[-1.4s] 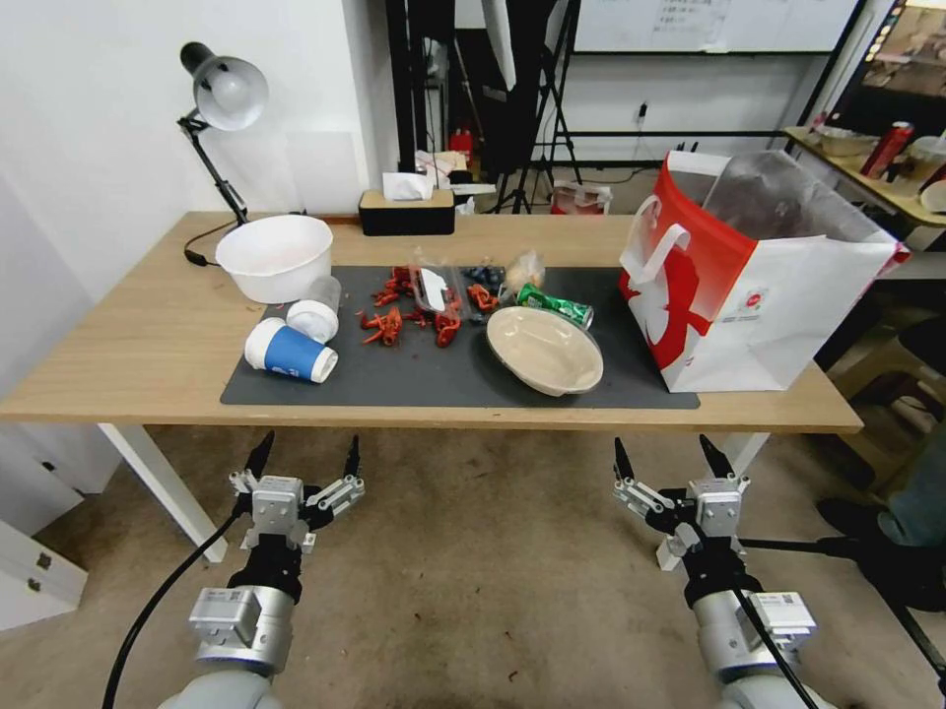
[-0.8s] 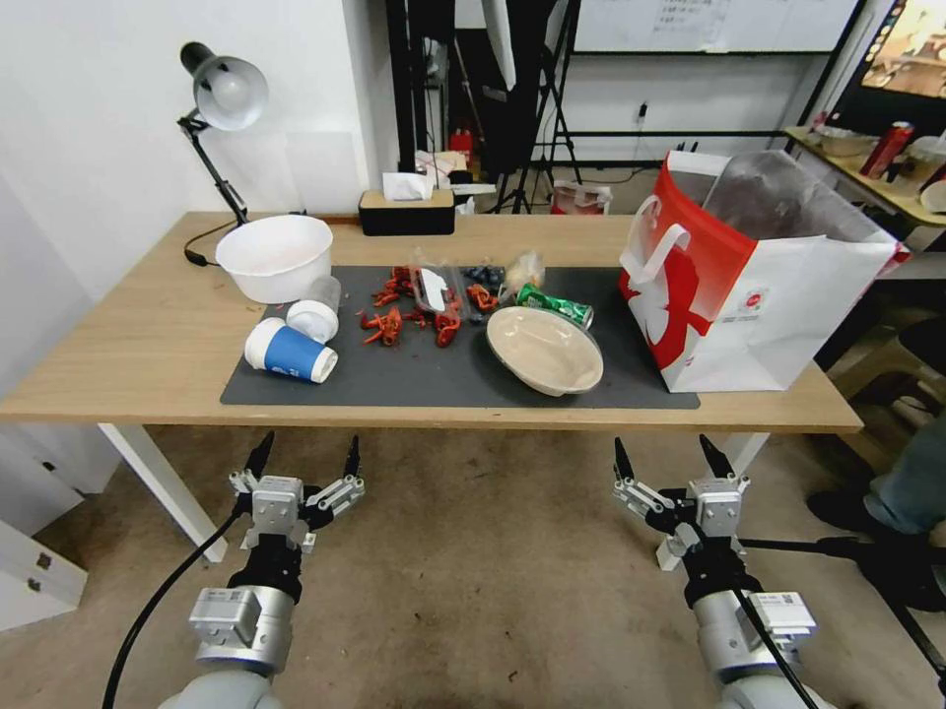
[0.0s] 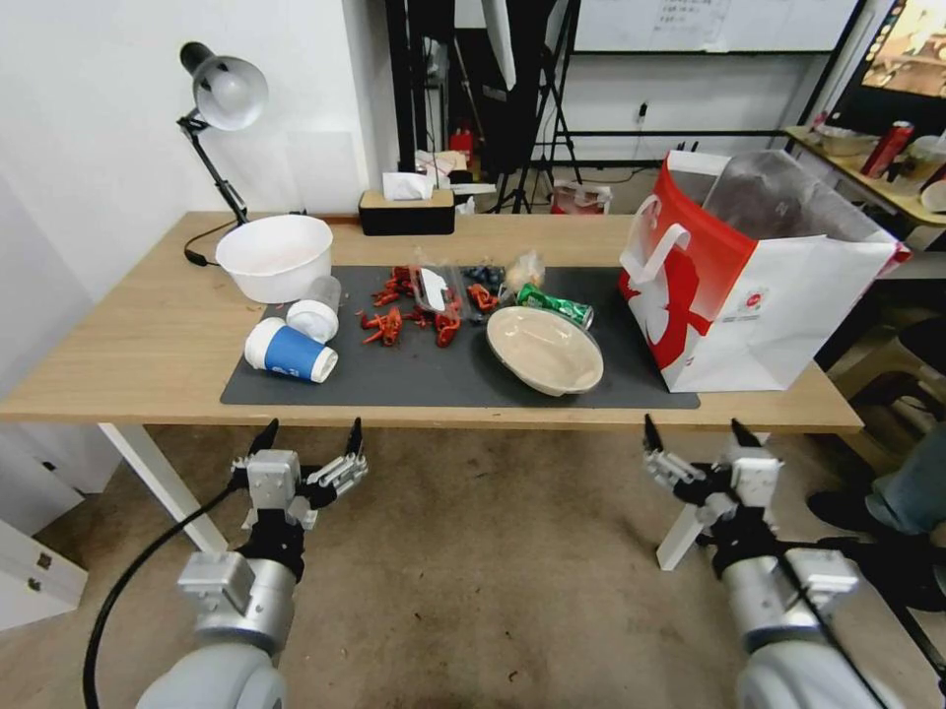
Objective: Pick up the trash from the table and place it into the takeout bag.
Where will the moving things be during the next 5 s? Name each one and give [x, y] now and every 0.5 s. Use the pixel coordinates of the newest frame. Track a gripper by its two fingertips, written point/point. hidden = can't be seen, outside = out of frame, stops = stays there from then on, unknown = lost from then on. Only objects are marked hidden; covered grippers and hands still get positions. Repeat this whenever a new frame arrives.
beige paper bowl: [544, 350] [544, 350] [544, 350] [544, 350] [544, 350] [546, 340] [591, 239] [806, 141] [796, 190] hidden hidden
robot's left gripper: [280, 422]/[359, 420] [293, 407]/[370, 403] [295, 409]/[371, 406] [290, 412]/[367, 411] [290, 413]/[368, 413] [294, 416]/[372, 416] [293, 416]/[371, 416] [300, 417]/[377, 419] stops
robot's right gripper: [731, 421]/[648, 417] [752, 402]/[668, 392] [660, 379]/[602, 364] [602, 382]/[561, 355] [591, 379]/[566, 361] [587, 376]/[585, 374] [646, 271]/[646, 271] [907, 147]/[907, 146] [894, 184]/[869, 176] [822, 200]/[766, 181] [698, 349]/[620, 354]

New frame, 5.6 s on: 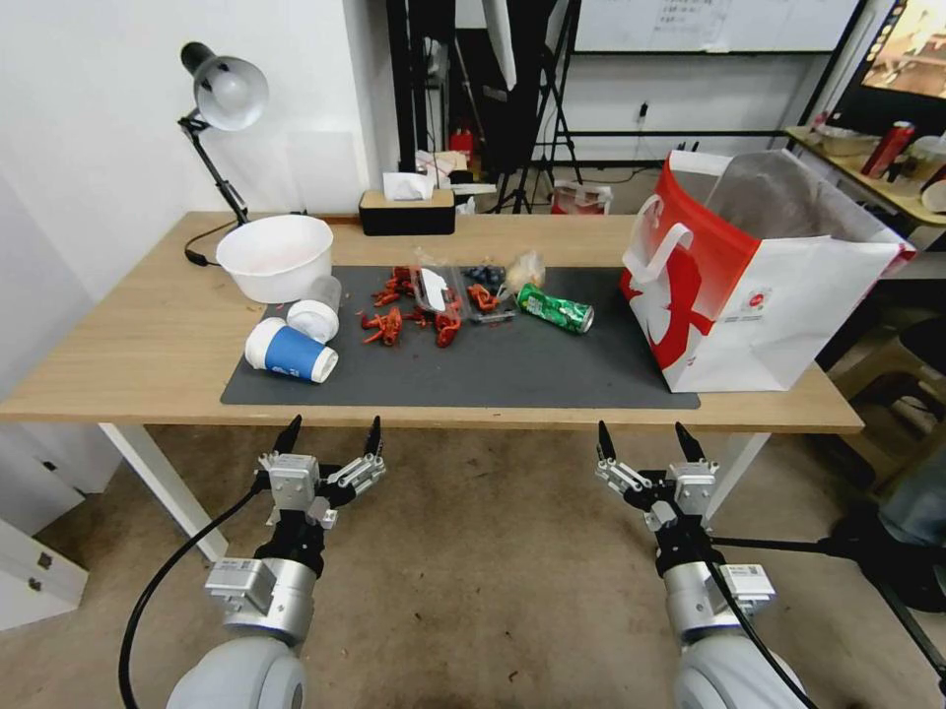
green soda can: [556, 307] [556, 307] [556, 307] [556, 307] [555, 307] [553, 307] [550, 310] [545, 298] [588, 198] [729, 171] hidden
robot's right gripper: [676, 425]/[602, 425] [672, 400]/[601, 398] [647, 332]/[585, 330] [629, 302]/[575, 302] [599, 302]/[550, 308] [589, 304]/[541, 310] [570, 311]/[545, 315] [569, 305]/[546, 308] [592, 216]/[568, 217] [784, 101]/[745, 100] [818, 139]/[770, 138]

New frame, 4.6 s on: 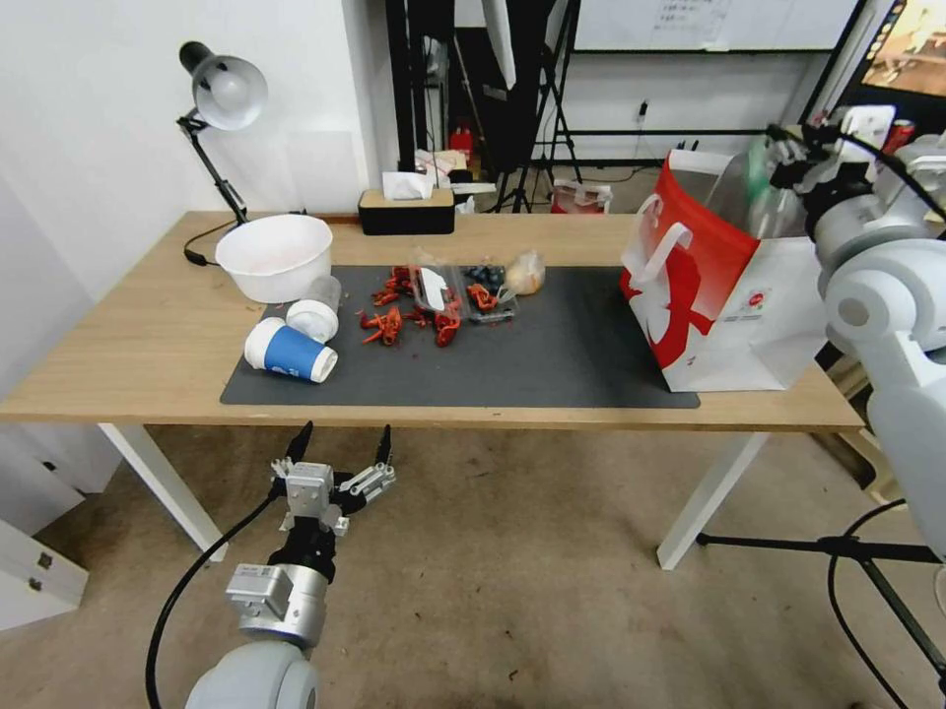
robot's right gripper: [811, 114]/[775, 114] [807, 124]/[750, 120] [688, 198]/[620, 206] [676, 340]/[600, 354] [679, 412]/[605, 417] [678, 394]/[605, 399] [663, 314]/[597, 314] [616, 269]/[556, 266] [586, 259]/[533, 254] [565, 253]/[514, 249] [554, 267]/[506, 264]

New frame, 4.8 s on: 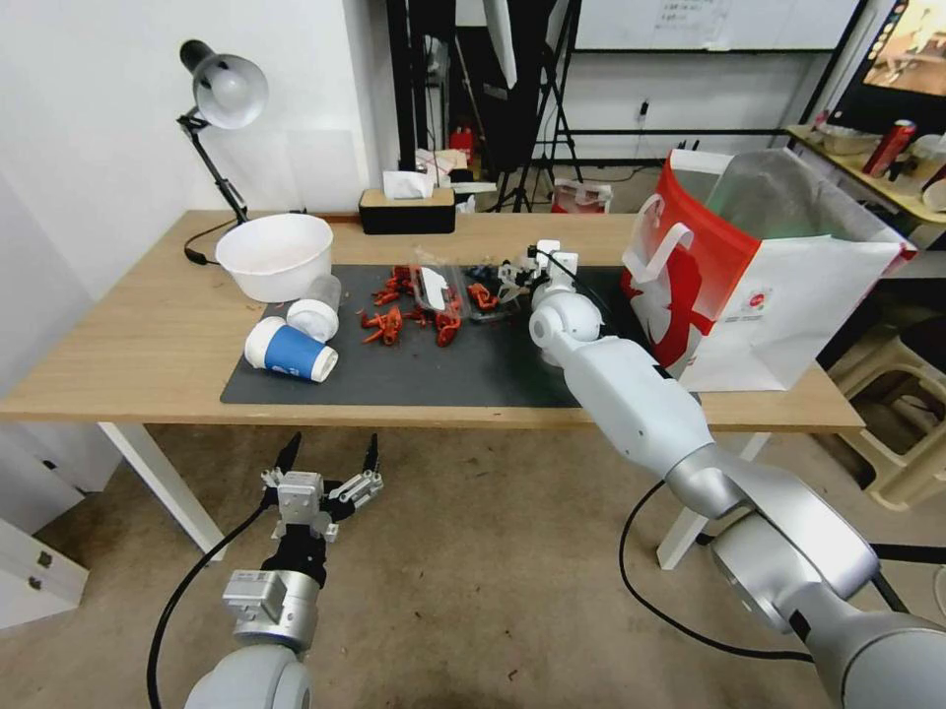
bun in plastic wrap: [523, 275] [527, 271] [531, 266] [540, 246] [575, 159] [645, 142] [725, 171] [727, 204] hidden hidden hidden
robot's right gripper: [556, 262]/[507, 259] [551, 270]/[511, 268] [539, 275]/[526, 275] [538, 251]/[536, 251] [555, 152]/[553, 152] [686, 112]/[684, 113] [742, 167]/[737, 167] [805, 184]/[752, 182] [846, 166]/[754, 164] [784, 129]/[706, 119] [683, 240]/[604, 254]

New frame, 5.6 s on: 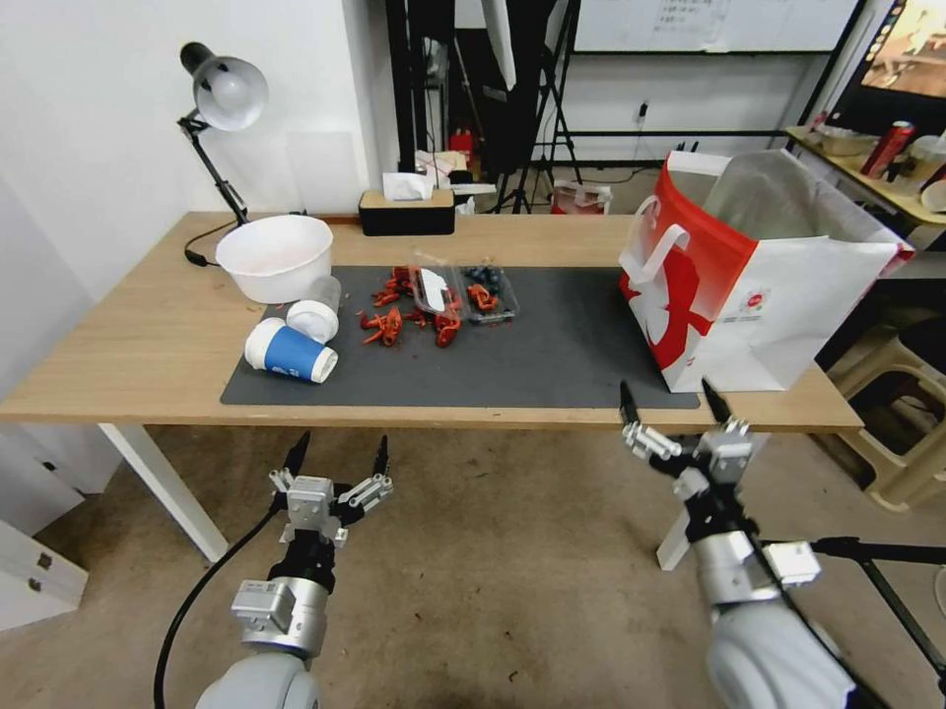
blue and white paper cup: [290, 350] [290, 350] [290, 350] [290, 350] [290, 350] [290, 350] [291, 349] [285, 347] [270, 341] [236, 284] [307, 237]
robot's left gripper: [314, 434]/[388, 438] [305, 434]/[379, 437] [297, 426]/[371, 427] [279, 389]/[346, 377] [288, 383]/[338, 351] [264, 364]/[314, 332] [269, 368]/[319, 337] [260, 367]/[307, 340] [271, 361]/[291, 351] [249, 300]/[249, 300] [313, 250]/[313, 250]
robot's right gripper: [707, 355]/[628, 361] [686, 426]/[612, 429] [685, 420]/[611, 422] [686, 419]/[612, 421] [682, 416]/[608, 418] stops

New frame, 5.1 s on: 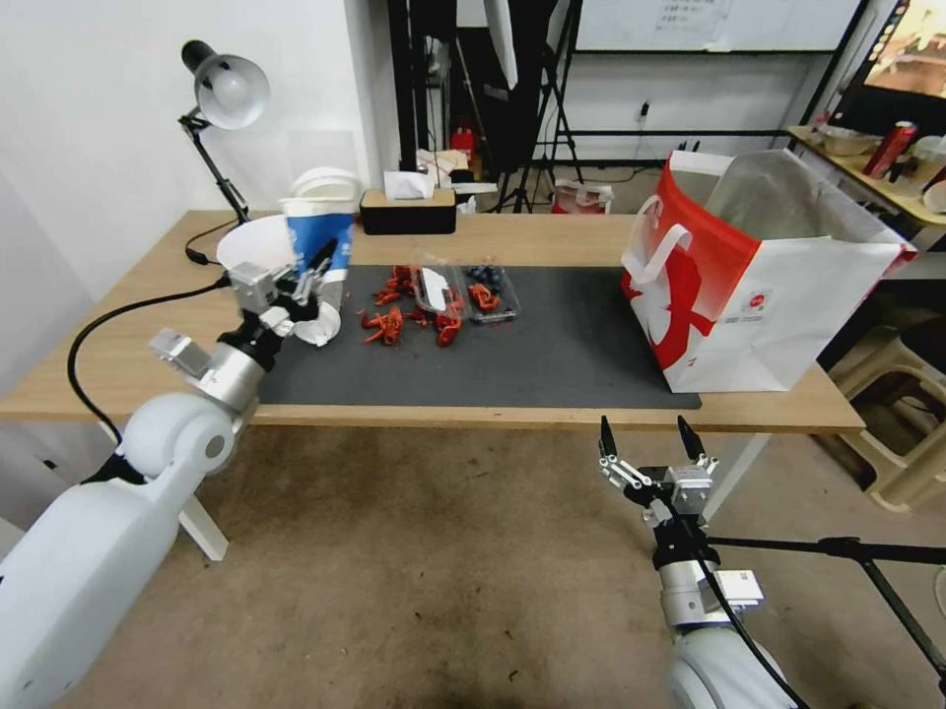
blue and white paper cup: [321, 227] [426, 185] [532, 142] [690, 106] [783, 118] [810, 138] [803, 157] hidden hidden hidden hidden
robot's left gripper: [327, 243]/[328, 243] [425, 217]/[426, 217] [534, 166]/[534, 166] [691, 132]/[691, 132] [766, 139]/[766, 139] [804, 167]/[804, 167] [778, 165]/[789, 177] [763, 133]/[807, 170] [627, 104]/[691, 121] [525, 149]/[581, 158] [453, 192]/[507, 201]
robot's right gripper: [678, 417]/[604, 419] [680, 418]/[607, 418] [688, 419]/[615, 418] [693, 417]/[619, 414] [694, 416]/[620, 414] [694, 416]/[621, 413] [695, 416]/[622, 412] [694, 417]/[621, 413] stops

